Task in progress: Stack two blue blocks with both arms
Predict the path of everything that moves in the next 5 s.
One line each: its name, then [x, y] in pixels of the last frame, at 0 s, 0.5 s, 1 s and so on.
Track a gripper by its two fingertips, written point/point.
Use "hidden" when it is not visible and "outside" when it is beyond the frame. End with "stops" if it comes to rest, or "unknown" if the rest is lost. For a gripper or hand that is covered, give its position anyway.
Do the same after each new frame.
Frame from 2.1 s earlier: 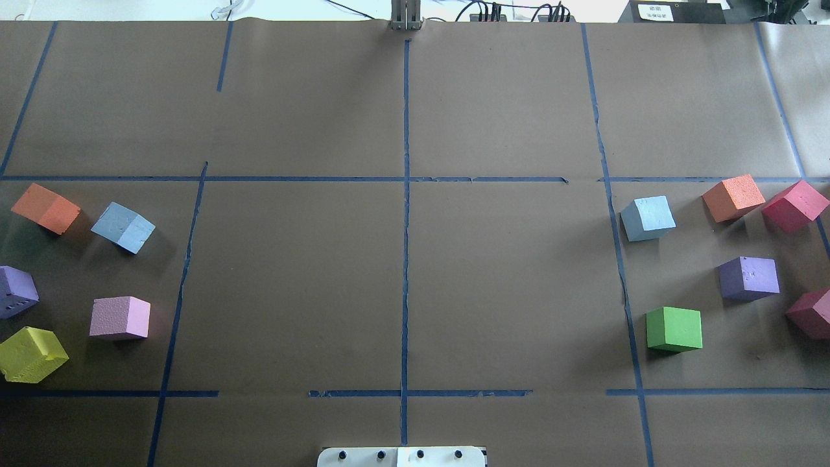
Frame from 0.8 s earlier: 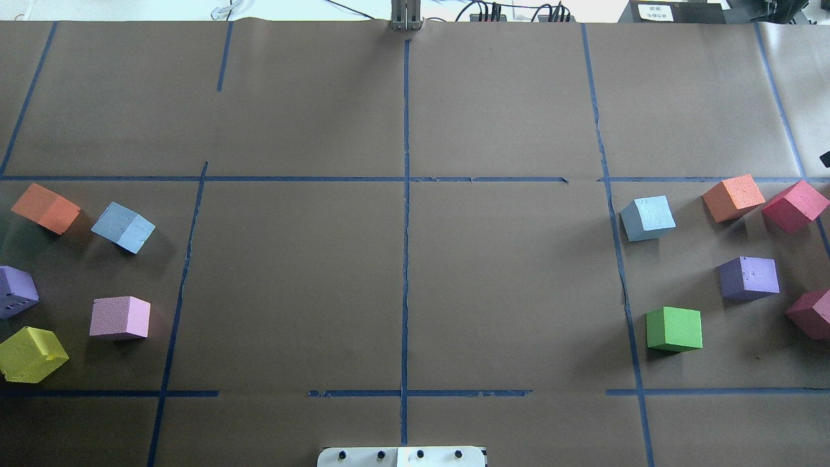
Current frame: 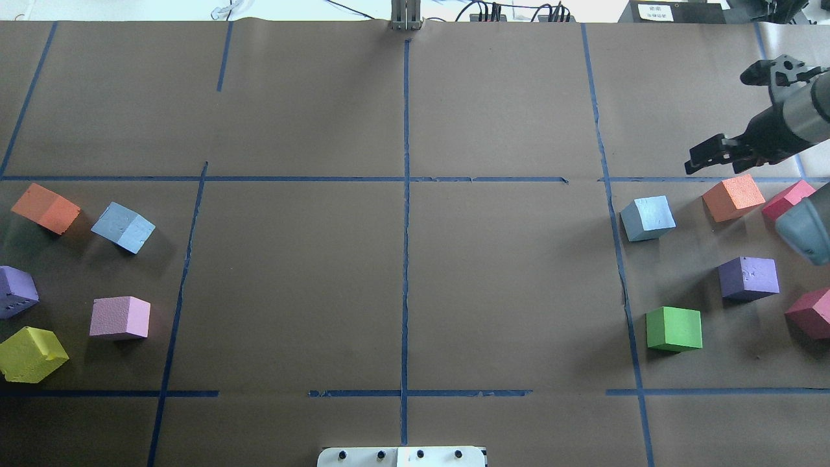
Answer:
light blue block: [647, 218] [647, 218] [646, 217] [611, 206] [574, 197] [512, 213] [451, 229] [407, 241] [406, 245] stops
robot's right gripper: [693, 168]/[738, 167] [645, 197]/[689, 195] [633, 218]/[677, 214] [627, 218]/[658, 214] [554, 195]/[580, 194] [432, 211]/[460, 215] [400, 232]/[427, 236] [400, 243]/[427, 246] [399, 248]/[425, 250] [389, 250]/[429, 253] [415, 229]/[466, 234]

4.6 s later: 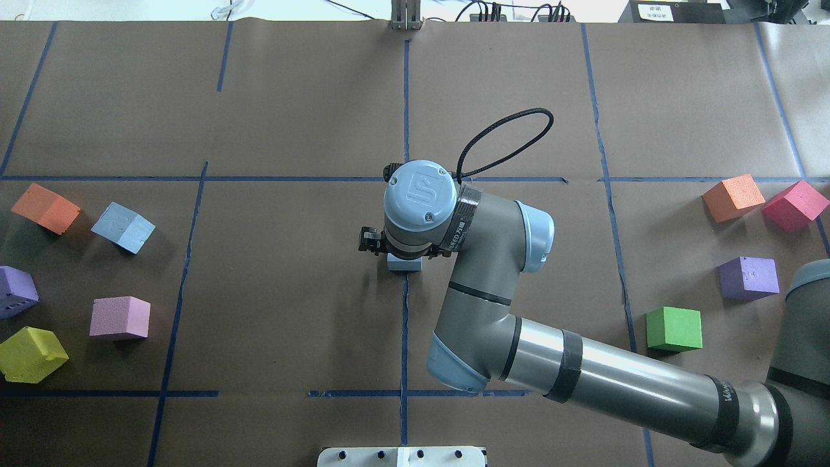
light blue block: [123, 227] [123, 227] [123, 227] [123, 227] [123, 227] [123, 227] [123, 227] [125, 225] [165, 223] [250, 222] [335, 221]
robot's left gripper: outside outside [21, 202]/[56, 221] [72, 201]/[107, 222] [91, 207]/[127, 228] [99, 210]/[134, 231] [107, 218]/[141, 238] [114, 222]/[144, 240] [148, 206]/[169, 217] [270, 198]/[295, 203] [347, 213]/[374, 215]
robot's right gripper: [386, 248]/[431, 251] [439, 219]/[492, 226] [541, 200]/[594, 207] [578, 204]/[631, 207] [579, 205]/[633, 208] stops

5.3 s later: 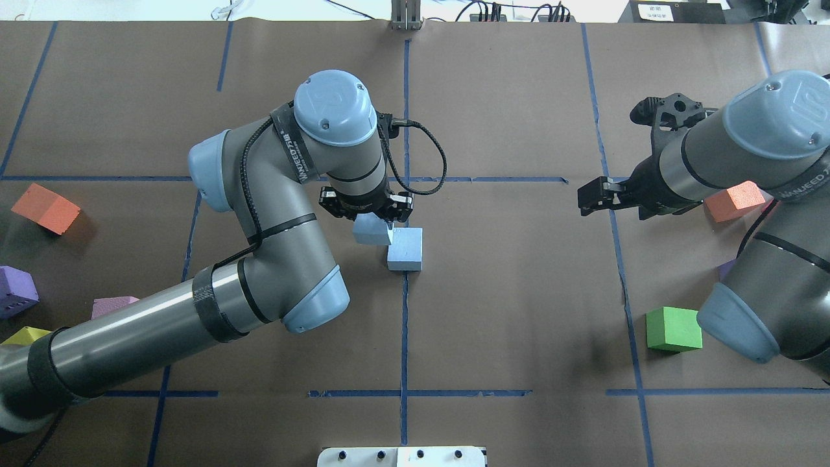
light blue block: [373, 224] [393, 227] [401, 235] stops
robot's left gripper: [364, 222]/[391, 224] [383, 228]/[411, 229] [391, 233]/[419, 234] [392, 233]/[420, 234] [393, 235]/[420, 236] [392, 236]/[420, 237] [393, 240]/[421, 241] [394, 244]/[422, 245] [385, 240]/[436, 243] [347, 231]/[403, 238] [187, 205]/[243, 226]
robot's right gripper: [586, 209]/[639, 212] [590, 212]/[642, 215] [590, 212]/[641, 215] [589, 211]/[640, 214] [589, 212]/[640, 214] [589, 212]/[640, 215] [589, 211]/[640, 214] [589, 211]/[640, 214] [589, 211]/[640, 214] [591, 211]/[642, 214] [631, 198]/[683, 200]

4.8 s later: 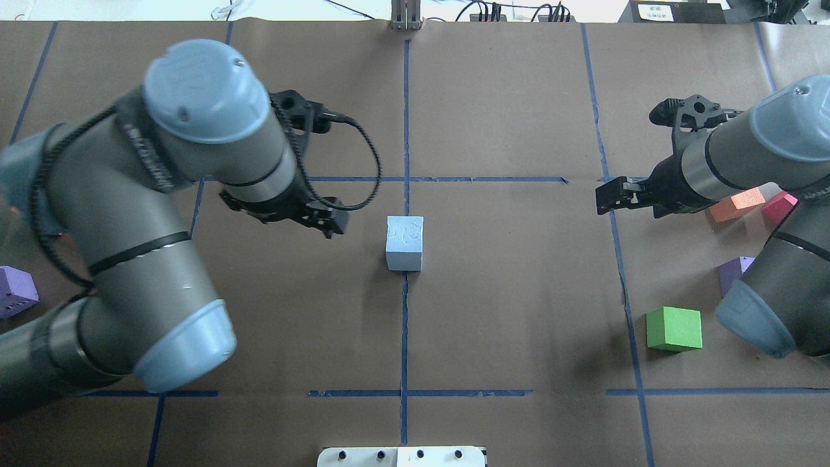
robot's left gripper: [273, 219]/[331, 232] [92, 187]/[146, 212] outside outside outside outside outside outside outside outside outside
robot's right gripper: [603, 207]/[654, 210] [681, 185]/[732, 186] [769, 183]/[819, 181] [819, 196]/outside outside outside outside outside outside outside outside

